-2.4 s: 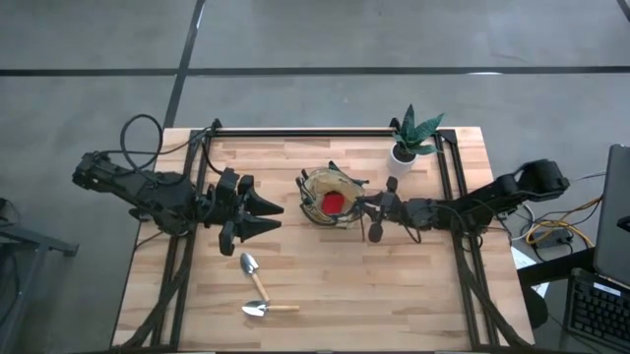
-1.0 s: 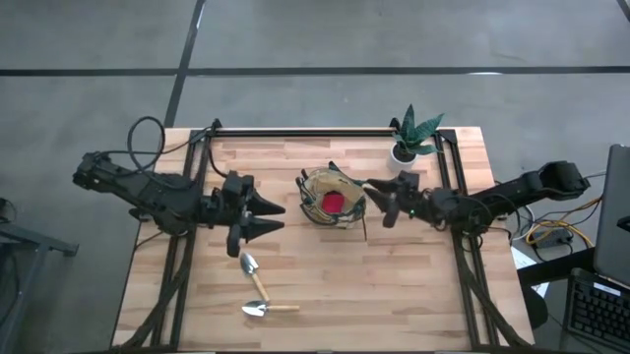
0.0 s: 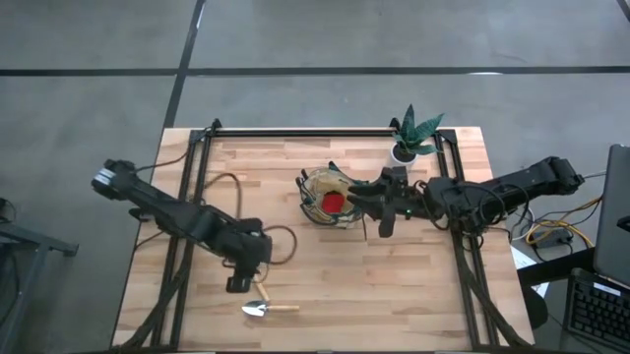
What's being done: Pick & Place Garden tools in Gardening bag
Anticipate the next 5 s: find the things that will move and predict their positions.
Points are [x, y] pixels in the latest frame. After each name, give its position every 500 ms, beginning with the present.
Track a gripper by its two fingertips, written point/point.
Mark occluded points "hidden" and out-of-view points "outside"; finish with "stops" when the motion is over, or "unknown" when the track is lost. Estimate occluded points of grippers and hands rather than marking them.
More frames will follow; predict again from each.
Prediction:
narrow wooden-handled trowel: [255, 275] [255, 275] [255, 275] [255, 275] [255, 275] [255, 275] [255, 275] [255, 275] [258, 275] [263, 268] [271, 259]
robot's left gripper: [262, 259]/[260, 273] [256, 268]/[251, 280] [254, 265]/[249, 277] [257, 266]/[252, 278] [257, 266]/[252, 278] [254, 268]/[250, 280] [252, 269]/[246, 280] [262, 274]/[256, 286] [263, 273]/[257, 284] [267, 272]/[266, 276] [277, 267]/[276, 272]

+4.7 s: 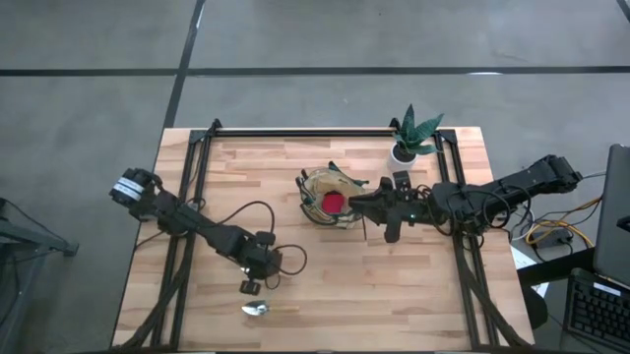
narrow wooden-handled trowel: [265, 265] [276, 255] [282, 220] [257, 195] [260, 196] [263, 198] [267, 199] [271, 201] [271, 206] [294, 214] [332, 215]
robot's left gripper: [270, 269]/[268, 274] [282, 256]/[281, 261] [284, 216]/[284, 220] [259, 188]/[255, 192] [263, 188]/[259, 194] [267, 194]/[264, 201] [271, 196]/[268, 203] [273, 199]/[269, 205] [277, 201]/[271, 211] [260, 202]/[256, 209] [252, 174]/[253, 179]
robot's right gripper: [348, 204]/[348, 201] [348, 203]/[348, 200] [341, 214]/[340, 210] [315, 242]/[311, 233] [299, 244]/[287, 239] [292, 230]/[280, 227] [286, 222]/[283, 222] [285, 224]/[285, 224] [291, 225]/[291, 225] [308, 236]/[308, 235] [355, 210]/[355, 210]

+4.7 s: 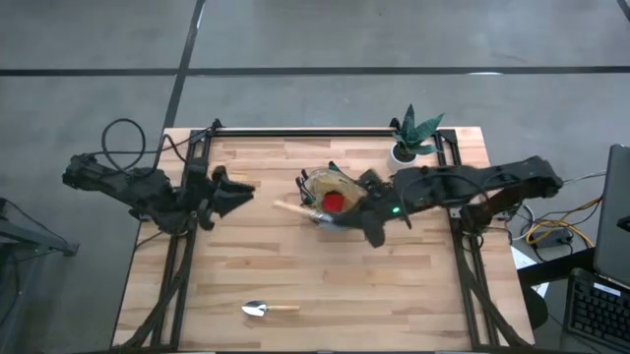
narrow wooden-handled trowel: [310, 214] [342, 215] hidden hidden hidden hidden hidden hidden hidden hidden hidden
robot's left gripper: [255, 189]/[253, 196] [251, 173]/[252, 179] [254, 181]/[255, 187] [257, 190]/[258, 197] [258, 191]/[259, 198] [258, 192]/[259, 198] [258, 192]/[259, 199] [258, 192]/[259, 199] [258, 195]/[259, 201] [259, 199]/[259, 206] [267, 241]/[265, 249]
robot's right gripper: [331, 225]/[331, 225] [361, 213]/[361, 212] [341, 218]/[341, 217] [332, 206]/[332, 206] [331, 202]/[331, 202] [329, 209]/[329, 209] [323, 211]/[323, 210] [320, 213]/[320, 213] [313, 217]/[313, 216] [307, 216]/[310, 205] [304, 215]/[310, 202]

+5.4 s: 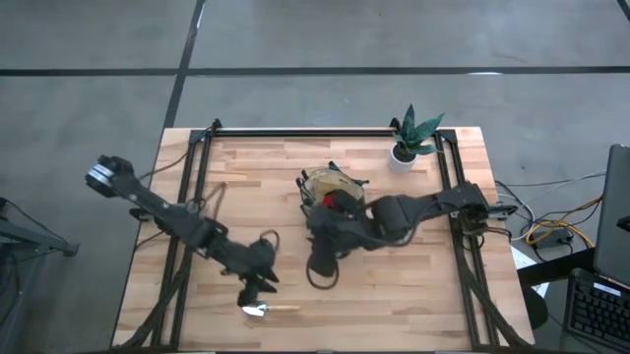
wide wooden-handled trowel: [269, 309] [269, 309] [269, 309] [276, 298] [284, 288] [282, 237] [264, 198] [255, 185] [256, 179] [257, 173] [264, 176]
robot's left gripper: [277, 283]/[275, 292] [291, 305]/[290, 314] [291, 307]/[291, 316] [291, 304]/[291, 308] [304, 284]/[305, 288] [287, 205]/[288, 207] [257, 164]/[254, 165] [242, 145]/[238, 147] [242, 143]/[237, 144] [247, 145]/[243, 147] [247, 146]/[241, 147]
robot's right gripper: [308, 237]/[314, 223] [310, 249]/[316, 234] [308, 251]/[314, 236] [308, 252]/[313, 237] [323, 243]/[329, 227] [335, 242]/[344, 225] [307, 247]/[316, 229] [281, 240]/[290, 221] [271, 228]/[280, 209] [271, 214]/[277, 202] [286, 193]/[286, 193]

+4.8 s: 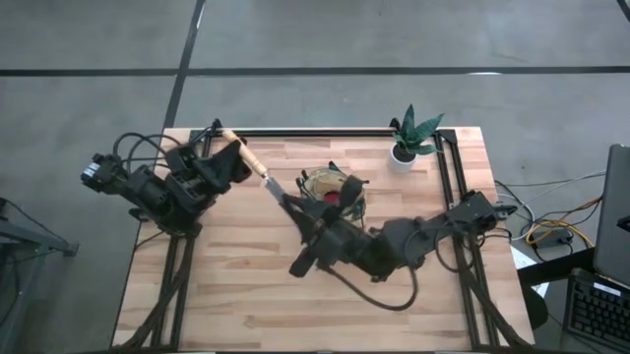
wide wooden-handled trowel: [258, 170] [271, 176] [288, 184] [306, 205] hidden hidden hidden hidden hidden hidden hidden
robot's left gripper: [247, 145]/[242, 147] [264, 162]/[258, 167] [240, 149]/[235, 160] [234, 147]/[230, 160] [230, 148]/[227, 161] [227, 148]/[224, 161] [230, 153]/[228, 166] [232, 155]/[230, 167] [234, 158]/[232, 170] [237, 162]/[236, 174] [239, 164]/[239, 176]
robot's right gripper: [279, 202]/[281, 199] [293, 184]/[293, 184] [314, 189]/[314, 189] [323, 208]/[323, 208] [322, 206]/[322, 205] [323, 209]/[323, 209] [322, 211]/[322, 210] [320, 210]/[320, 210] [318, 216]/[318, 215] [319, 218]/[319, 216] [315, 217]/[316, 206]

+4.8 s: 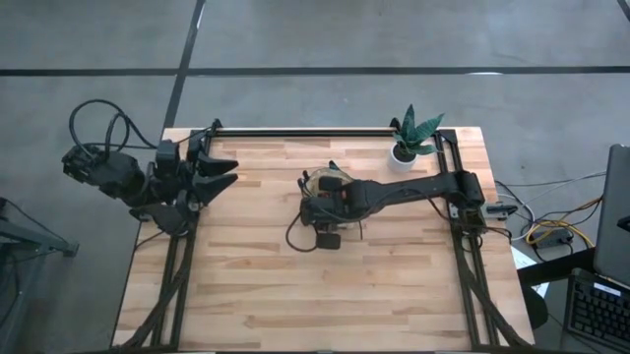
robot's left gripper: [238, 163]/[237, 175] [241, 174]/[242, 183] [257, 196]/[257, 196] [276, 203]/[276, 203] [260, 192]/[260, 194] [247, 196]/[247, 196] [239, 199]/[239, 199] [246, 207]/[246, 207] stops
robot's right gripper: [317, 219]/[318, 210] [311, 209]/[312, 203] [311, 206]/[311, 205] [355, 221]/[355, 221] [377, 220]/[377, 220] [388, 216]/[388, 216] [400, 221]/[400, 220] stops

